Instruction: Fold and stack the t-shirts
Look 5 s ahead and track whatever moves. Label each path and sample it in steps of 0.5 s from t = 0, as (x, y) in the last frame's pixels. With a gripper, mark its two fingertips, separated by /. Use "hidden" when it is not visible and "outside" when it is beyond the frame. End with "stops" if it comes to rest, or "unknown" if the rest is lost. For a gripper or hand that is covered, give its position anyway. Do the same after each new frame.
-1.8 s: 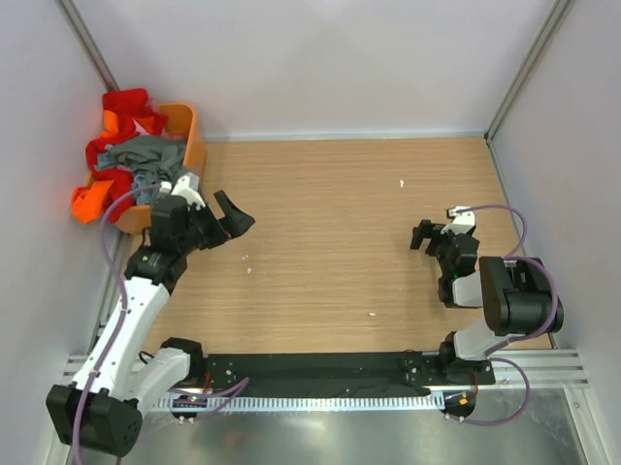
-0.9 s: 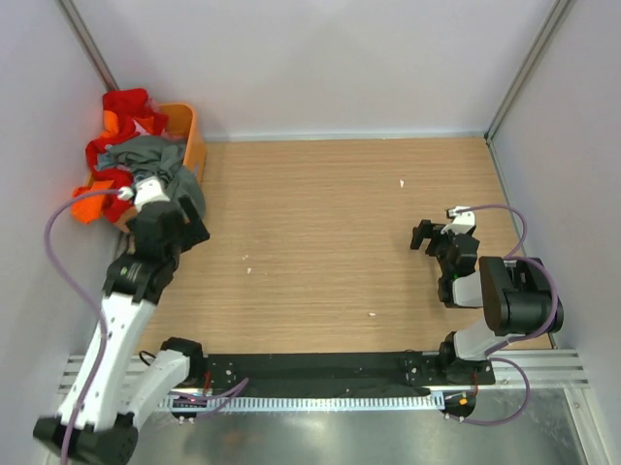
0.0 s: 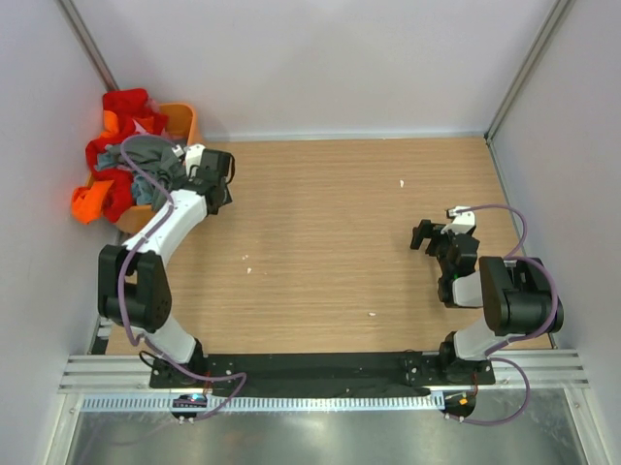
dark grey t-shirt: (151, 162) (157, 134) (168, 113) (263, 202) (288, 260) (288, 260) (288, 260) (288, 260) (288, 260) (295, 260) (325, 258)
robot's left gripper: (191, 209)/(214, 200) (198, 171)/(198, 170) outside (272, 52)/(273, 52) (315, 203)/(349, 203) (225, 229)/(262, 232) (206, 239)/(245, 242) (199, 239)/(238, 241) (197, 239)/(236, 240) (197, 239)/(237, 240) (200, 244)/(239, 242)
robot's right gripper: (416, 227)/(446, 229) (416, 227)/(446, 229) (416, 227)/(446, 229) (416, 227)/(446, 229) (416, 227)/(446, 229) (416, 227)/(446, 229) (418, 169)/(452, 172) (361, 202)/(386, 208) (345, 223)/(367, 230) (347, 232)/(347, 232) (431, 209)/(460, 220)

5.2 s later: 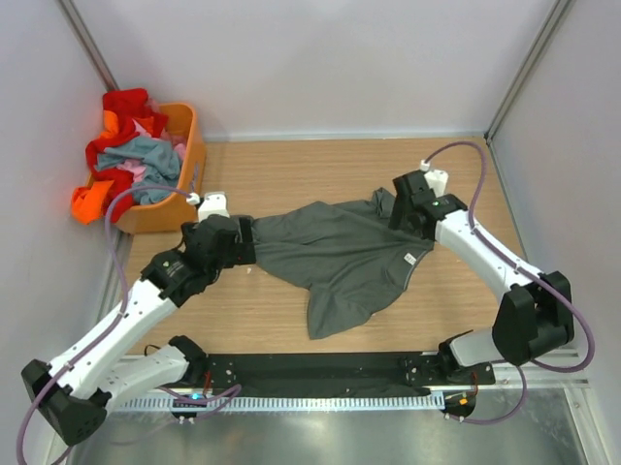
dark grey t-shirt: (343, 256) (344, 254) (344, 254) (344, 254) (342, 243) (355, 247) stops
robot's left gripper: (211, 248)/(249, 245) (213, 263)/(243, 249) (204, 257)/(234, 241) (206, 260)/(235, 244) (207, 261)/(236, 244) (238, 273)/(264, 262) (279, 289)/(297, 287) (308, 285)/(321, 284) (311, 289)/(319, 289) (315, 283)/(316, 283) (305, 287)/(316, 288)
robot's right gripper: (400, 226)/(430, 233) (316, 299)/(345, 292) (297, 334)/(319, 324) (318, 328)/(318, 328) (412, 228)/(412, 228) (416, 244)/(416, 244) (412, 248)/(412, 248) (414, 250)/(414, 250) (417, 252)/(417, 252) (417, 254)/(417, 254) (419, 257)/(419, 257)

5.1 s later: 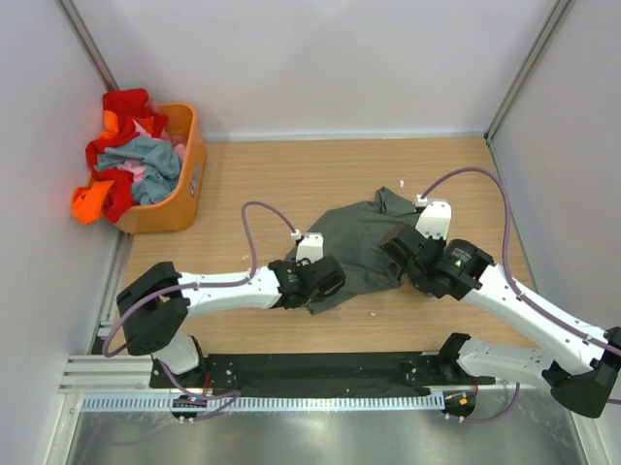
dark grey t-shirt: (359, 248) (359, 248) (359, 247) (361, 244) (363, 241) (419, 262) (440, 292) (436, 294) (433, 295) (411, 280) (388, 142)
robot's left gripper: (306, 288)/(317, 289) (309, 293)/(317, 293) (317, 292)/(317, 292) (314, 267)/(315, 267) (270, 225)/(270, 225) (171, 164)/(171, 164) (250, 169)/(250, 169) (274, 207)/(301, 213) (289, 257)/(315, 260) (308, 245)/(327, 246) (255, 239)/(276, 240)
robot's right gripper: (419, 257)/(419, 257) (419, 258)/(419, 258) (419, 258)/(419, 258) (417, 246)/(417, 246) (456, 199)/(456, 199) (619, 186)/(619, 186) (441, 129)/(441, 129) (437, 138)/(437, 138) (491, 173)/(491, 173) (395, 156)/(395, 156) (523, 74)/(523, 74)

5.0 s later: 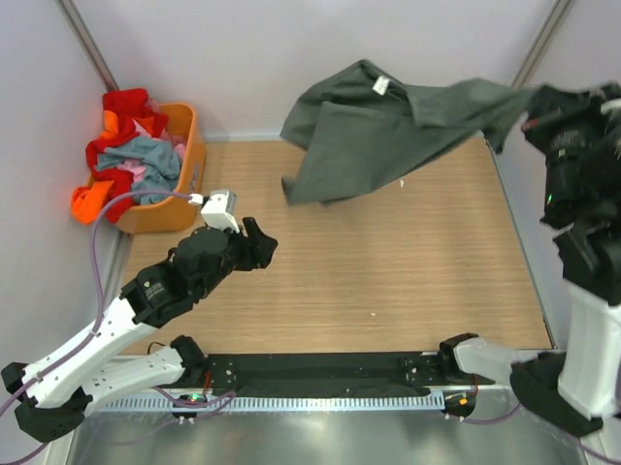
dark grey t-shirt: (386, 129) (390, 209) (390, 209) (390, 209) (390, 209) (390, 210) (369, 220) (359, 225) (359, 225) (355, 226) (342, 230)
robot's left gripper: (255, 240)/(276, 240) (276, 252)/(301, 254) (260, 249)/(288, 254) (218, 260)/(248, 264) (216, 262)/(245, 266) (216, 262)/(245, 266) (209, 261)/(238, 264) (244, 267)/(274, 267) (273, 276)/(294, 272) (285, 273)/(294, 271) (256, 248)/(257, 248)
robot's right gripper: (532, 88)/(532, 88) (421, 254)/(445, 263) (383, 182)/(409, 190) (362, 173)/(381, 176) (363, 177)/(374, 178) (361, 179)/(361, 179) (282, 236)/(315, 227) (375, 217)/(412, 222) (384, 252)/(420, 256) (386, 259)/(422, 265) (397, 279)/(428, 294)

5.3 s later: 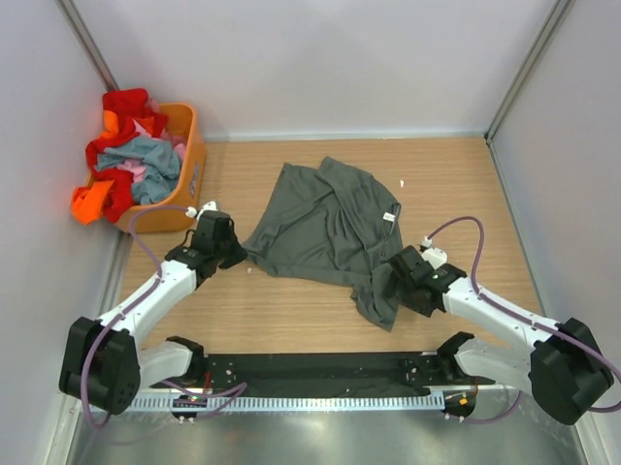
dark grey t-shirt: (334, 232) (334, 232) (334, 232) (334, 232) (314, 230) (319, 251) (341, 257) (338, 238) (337, 232) stops
robot's left gripper: (244, 253)/(245, 253) (245, 256)/(246, 255) (244, 257)/(245, 257) (243, 259)/(244, 258) (200, 195)/(201, 195) (174, 189)/(174, 189) (230, 168)/(230, 168) (231, 201)/(262, 190) (233, 248)/(262, 239) (232, 275)/(259, 264) (231, 277)/(257, 266)
robot's right gripper: (388, 296)/(413, 307) (365, 305)/(387, 313) (377, 316)/(400, 324) (377, 318)/(377, 318) (410, 203)/(410, 203) (476, 200)/(476, 200) (422, 138)/(422, 138) (375, 177)/(406, 181) (400, 227)/(432, 239) (385, 296)/(409, 308) (408, 295)/(421, 308)

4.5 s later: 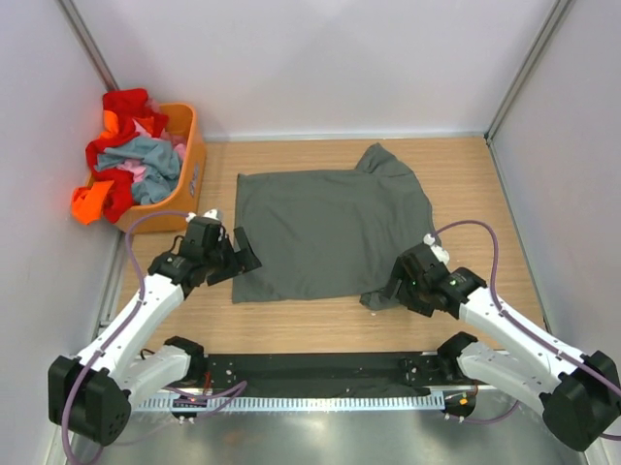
robot's left gripper: (232, 274)/(259, 263) (231, 277)/(257, 265) (229, 276)/(255, 265) (229, 275)/(255, 264) (231, 275)/(257, 264) (231, 276)/(257, 265) (232, 278)/(258, 267) (231, 277)/(257, 267) (228, 276)/(254, 265) (234, 299)/(261, 288) (235, 306)/(253, 298)
robot's right gripper: (383, 294)/(408, 306) (409, 295)/(423, 308) (410, 294)/(410, 294) (397, 238)/(426, 256) (403, 274)/(423, 286) (398, 257)/(417, 264) (402, 268)/(408, 270) (409, 259)/(409, 259) (409, 262)/(435, 283) (404, 280)/(432, 300) (404, 279)/(433, 298)

